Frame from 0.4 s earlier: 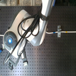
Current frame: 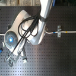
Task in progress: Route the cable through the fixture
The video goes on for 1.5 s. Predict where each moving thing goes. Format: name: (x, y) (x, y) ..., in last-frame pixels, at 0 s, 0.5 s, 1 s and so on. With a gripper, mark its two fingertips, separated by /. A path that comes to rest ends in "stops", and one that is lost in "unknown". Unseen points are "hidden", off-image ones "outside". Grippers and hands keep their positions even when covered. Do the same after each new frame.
white cable with colored bands: (38, 30) (38, 29) (37, 29) (37, 29)
robot's right gripper: (24, 39)/(25, 38) (21, 37)/(22, 36) (20, 35)/(20, 34) (18, 33)/(18, 32)

